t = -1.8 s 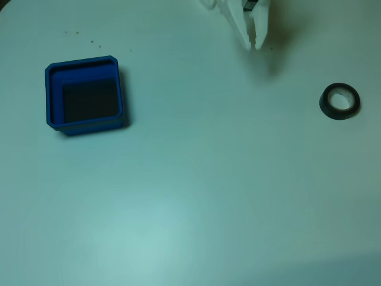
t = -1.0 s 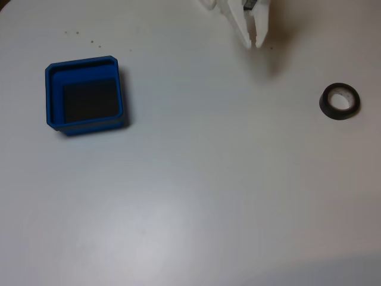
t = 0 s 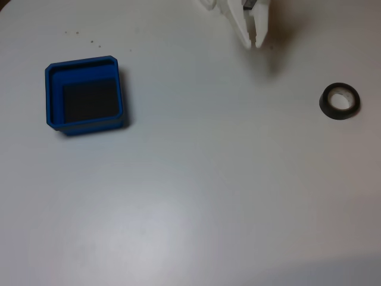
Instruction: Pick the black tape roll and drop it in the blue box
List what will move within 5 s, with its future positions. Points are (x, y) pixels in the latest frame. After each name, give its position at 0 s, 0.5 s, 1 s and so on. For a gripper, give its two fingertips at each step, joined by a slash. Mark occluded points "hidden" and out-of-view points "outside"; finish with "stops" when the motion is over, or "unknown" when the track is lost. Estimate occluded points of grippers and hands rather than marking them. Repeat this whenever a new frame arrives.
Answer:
white robot gripper: (249, 48)/(258, 47) (269, 44)/(278, 42) (289, 39)/(297, 36) (290, 50)/(298, 47) (301, 71)/(308, 67) (301, 90)/(308, 85) (320, 80)/(327, 73) (320, 90)/(327, 83) (318, 94)/(328, 85) (320, 100)/(331, 94) (319, 104)/(332, 98)

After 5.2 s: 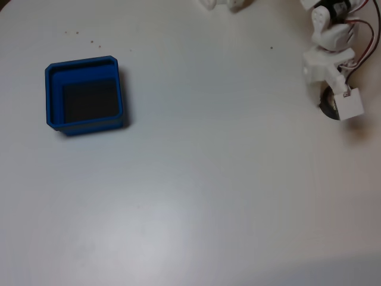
black tape roll: (340, 101) (340, 101) (338, 101) (336, 100) (335, 99) (334, 99) (332, 98) (256, 107) (177, 107) (133, 109) (103, 103)
white robot gripper: (318, 104)/(332, 99) (317, 104)/(331, 99) (314, 107)/(329, 102) (314, 108)/(328, 102) (314, 108)/(326, 102) (312, 105)/(324, 101) (310, 101)/(322, 99) (243, 98)/(248, 102) (162, 100)/(169, 105) (118, 101)/(125, 105) (91, 92)/(97, 97)

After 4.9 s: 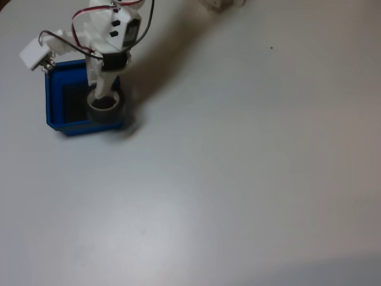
black tape roll: (105, 104) (96, 100) (88, 96) (85, 97) (88, 101) (90, 106) stops
white robot gripper: (92, 93)/(98, 98) (85, 88)/(91, 93) (79, 85)/(84, 90) (77, 86)/(82, 91) (81, 92)/(85, 96) (83, 94)/(87, 100) (81, 96)/(86, 101) (79, 97)/(83, 102) (76, 99)/(80, 103) (74, 97)/(78, 102) (67, 80)/(73, 85)

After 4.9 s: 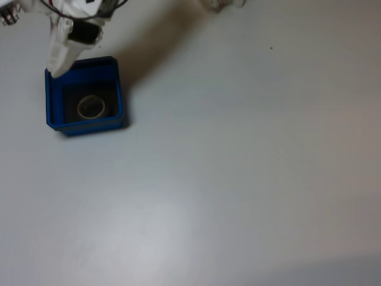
white robot gripper: (51, 71)/(55, 76) (133, 119)/(144, 122) (166, 113)/(178, 115) (200, 107)/(212, 108) (233, 102)/(245, 102) (238, 89)/(249, 89) (243, 76)/(253, 76) (248, 63)/(257, 63) (247, 66)/(255, 65) (246, 69)/(254, 68) (247, 66)/(255, 64)

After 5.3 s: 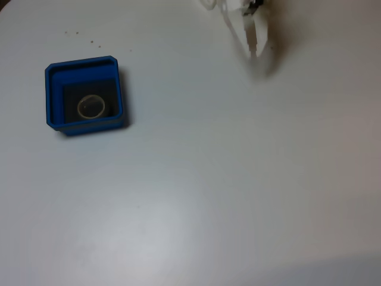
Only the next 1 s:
white robot gripper: (249, 58)/(258, 57) (252, 52)/(262, 51) (254, 48)/(264, 46)

